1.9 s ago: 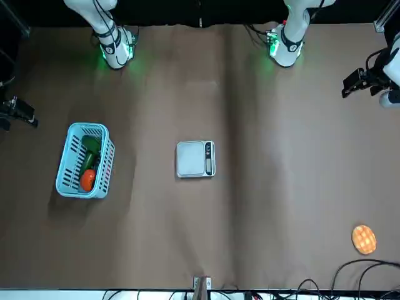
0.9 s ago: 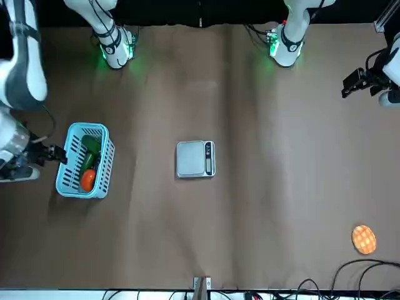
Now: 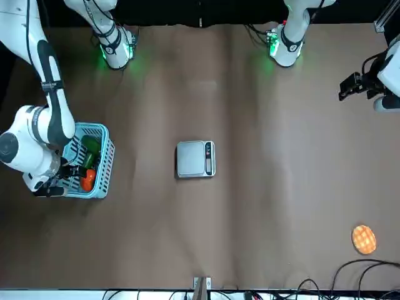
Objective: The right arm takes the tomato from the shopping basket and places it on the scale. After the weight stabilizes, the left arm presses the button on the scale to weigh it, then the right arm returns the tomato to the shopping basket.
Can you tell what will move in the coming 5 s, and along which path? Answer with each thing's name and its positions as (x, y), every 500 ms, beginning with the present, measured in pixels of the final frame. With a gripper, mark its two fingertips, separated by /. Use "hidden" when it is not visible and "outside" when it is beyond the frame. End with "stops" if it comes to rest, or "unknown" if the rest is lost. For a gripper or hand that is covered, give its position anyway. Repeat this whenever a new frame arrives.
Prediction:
red tomato: (88, 180) (88, 180) (88, 180) (88, 180) (85, 178) (82, 173) (96, 165) (145, 158) (177, 151) (185, 150) (188, 151)
left gripper: (87, 171)/(84, 176) (89, 173)/(86, 178) (91, 174)/(88, 179) (93, 175)/(89, 180) (93, 174)/(89, 178) (90, 167)/(86, 171) (104, 155)/(100, 159) (151, 148)/(147, 153) (182, 143)/(179, 147) (190, 143)/(187, 147) (192, 144)/(189, 149)
right gripper: (339, 96)/(341, 101) (333, 97)/(335, 102) (327, 99)/(329, 102) (324, 104)/(326, 107) (332, 125)/(334, 127) (336, 140)/(339, 142) (331, 145)/(335, 146) (320, 148)/(324, 148) (316, 151)/(319, 152) stops

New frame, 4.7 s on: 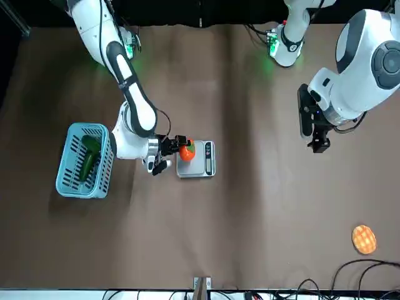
left gripper: (191, 143)/(188, 148) (193, 145)/(189, 149) (194, 146)/(190, 151) (191, 148)/(187, 153) (187, 150)/(182, 156) (180, 153)/(169, 165) (174, 157)/(160, 168) (126, 158)/(114, 166) (79, 156)/(72, 159) (68, 135)/(65, 137) (48, 126)/(46, 130)
right gripper: (314, 152)/(317, 152) (313, 152)/(317, 153) (312, 152)/(316, 153) (312, 152)/(316, 153) (311, 152)/(314, 152) (301, 149)/(305, 149) (296, 146)/(299, 147) (264, 155)/(268, 155) (235, 164)/(238, 164) (217, 165)/(219, 165) (211, 165)/(214, 165)

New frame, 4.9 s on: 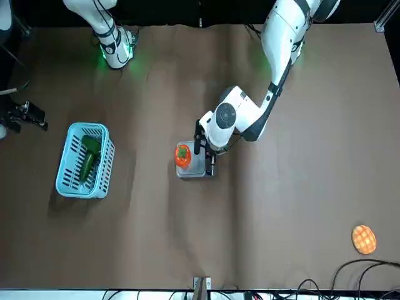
left gripper: (48, 126)/(46, 130) (49, 124)/(47, 128) (47, 124)/(44, 129) (48, 124)/(46, 127) (48, 124)/(46, 127) (48, 124)/(46, 127) (48, 124)/(46, 127) (56, 123)/(53, 127) (108, 132)/(104, 136) (156, 142)/(146, 151) (167, 151)/(160, 161)
right gripper: (211, 165)/(214, 165) (211, 164)/(213, 164) (210, 163)/(212, 163) (210, 163)/(212, 163) (209, 163)/(211, 163) (209, 163)/(211, 163) (209, 163)/(211, 163) (216, 167)/(219, 167) (262, 173)/(266, 173) (295, 170)/(299, 169) (302, 130)/(304, 133)

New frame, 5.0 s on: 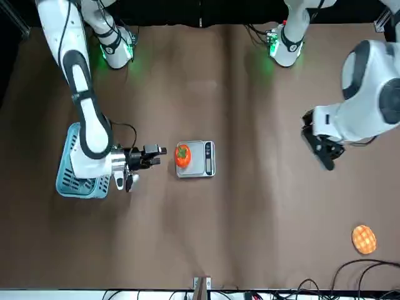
red tomato: (182, 156) (182, 156) (182, 156) (182, 156) (183, 156) (185, 155) (185, 156) (164, 159) (129, 162) (93, 165) (82, 166)
left gripper: (167, 151)/(160, 161) (174, 154)/(168, 167) (179, 152)/(174, 164) (181, 150)/(176, 161) (183, 150)/(178, 159) (184, 149)/(180, 157) (185, 151)/(181, 157) (164, 153)/(160, 159) (130, 156)/(126, 160) (97, 158)/(92, 162) (86, 160)/(82, 164)
right gripper: (302, 130)/(304, 133) (331, 117)/(332, 121) (331, 115)/(333, 118) (332, 109)/(334, 113) (346, 102)/(348, 107) (351, 92)/(354, 97) (350, 89)/(352, 94) (347, 89)/(350, 94) (344, 89)/(347, 94) (342, 90)/(344, 94) (341, 90)/(344, 95)

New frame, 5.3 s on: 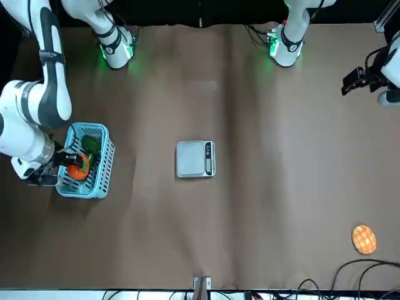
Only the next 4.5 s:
red tomato: (79, 167) (82, 171) (84, 171) (85, 170) (87, 173) (89, 178) stops
left gripper: (84, 161)/(80, 166) (87, 166)/(83, 170) (90, 167)/(86, 170) (91, 167)/(87, 171) (92, 166)/(88, 171) (91, 165)/(86, 171) (78, 161)/(74, 165) (65, 155)/(62, 158) (53, 132)/(50, 135) (43, 112)/(41, 117)

